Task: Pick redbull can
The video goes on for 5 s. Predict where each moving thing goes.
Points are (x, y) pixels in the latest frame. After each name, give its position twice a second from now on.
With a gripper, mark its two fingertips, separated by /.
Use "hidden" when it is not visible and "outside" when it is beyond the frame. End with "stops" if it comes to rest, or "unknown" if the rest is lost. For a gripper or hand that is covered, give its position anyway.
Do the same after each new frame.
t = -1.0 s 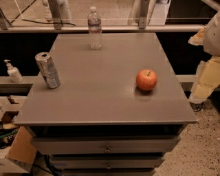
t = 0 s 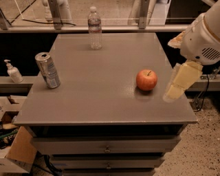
silver Red Bull can: (48, 70) (48, 70) (48, 70) (48, 70) (48, 70) (48, 70) (48, 70) (48, 70) (48, 70) (45, 71) (49, 62)
robot gripper: (168, 99)/(169, 44) (137, 99)/(144, 46) (109, 98)/(120, 49) (90, 97)/(105, 50) (88, 93)/(104, 48) (70, 83)/(87, 41) (53, 81)/(70, 42) (41, 86)/(57, 46) (32, 85)/(45, 51) (30, 75)/(38, 59) (34, 63)/(41, 51)

